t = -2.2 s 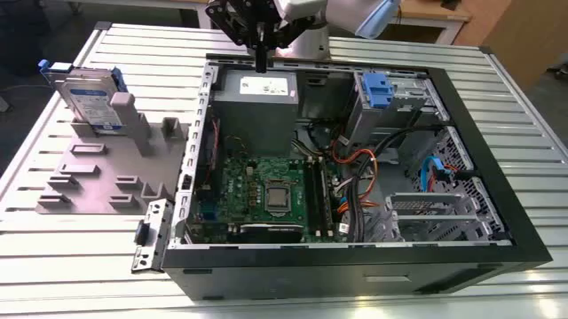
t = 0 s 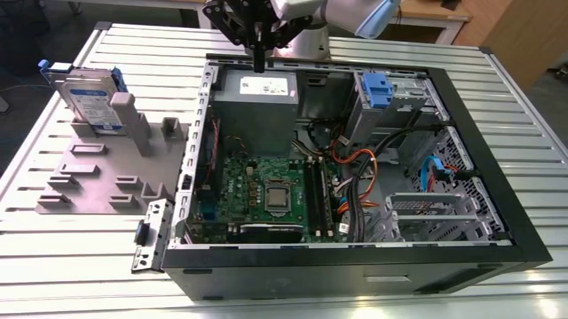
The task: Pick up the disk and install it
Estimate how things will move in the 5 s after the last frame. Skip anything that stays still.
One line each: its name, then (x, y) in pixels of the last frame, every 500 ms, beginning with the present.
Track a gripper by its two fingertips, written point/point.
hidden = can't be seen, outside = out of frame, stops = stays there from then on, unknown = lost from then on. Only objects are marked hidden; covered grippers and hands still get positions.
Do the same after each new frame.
gripper: (262, 69)/(262, 69) (260, 69)/(260, 69) (260, 69)/(259, 69) (254, 69)/(254, 69) (253, 69)/(253, 69) (252, 69)/(252, 69) stops

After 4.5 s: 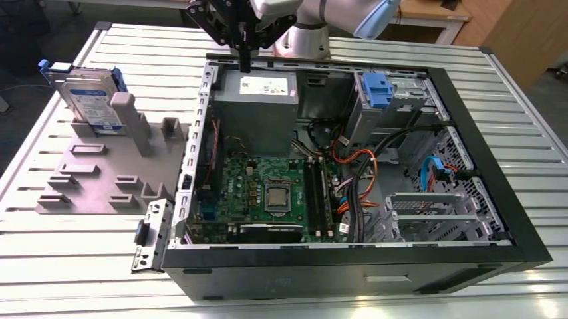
gripper: (249, 69)/(248, 69) (248, 69)/(248, 69) (247, 69)/(247, 69) (247, 69)/(246, 69) (246, 69)/(246, 69) (246, 69)/(245, 69) (245, 69)/(245, 69) (242, 69)/(242, 69) (241, 69)/(240, 69) stops

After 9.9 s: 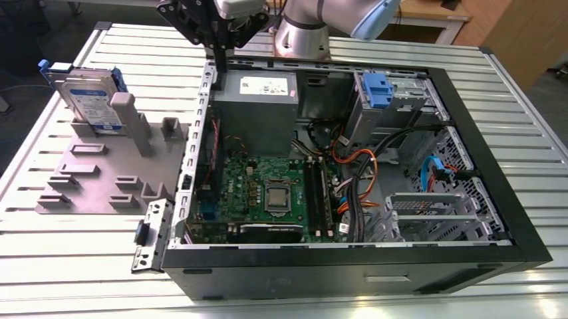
gripper: (226, 69)/(225, 68) (225, 68)/(224, 68) (223, 68)/(223, 68) (222, 68)/(221, 68) (218, 68)/(218, 68) (216, 68)/(215, 68) (214, 68)/(214, 68) stops

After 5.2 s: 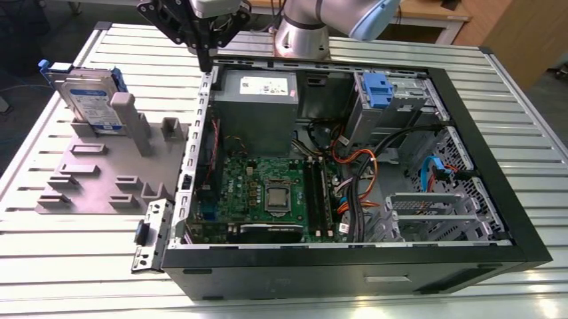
gripper: (210, 68)/(210, 68) (210, 68)/(209, 68) (209, 68)/(209, 68) (207, 68)/(206, 68) (205, 68)/(204, 68) (203, 68)/(203, 68) (201, 68)/(201, 68) (199, 67)/(199, 67) (197, 67)/(197, 67) stops

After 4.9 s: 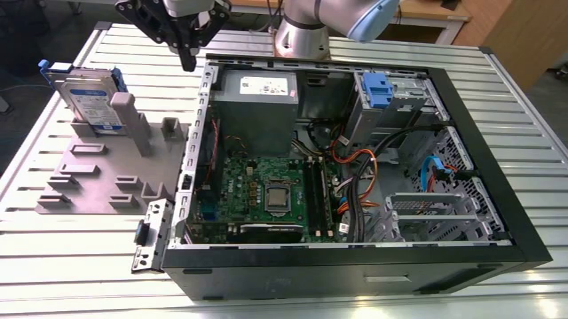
gripper: (193, 67)/(193, 67) (192, 67)/(192, 67) (192, 67)/(192, 67) (192, 67)/(192, 67) (189, 67)/(189, 67) (188, 67)/(188, 67) (188, 67)/(187, 67) (186, 67)/(185, 67) stops

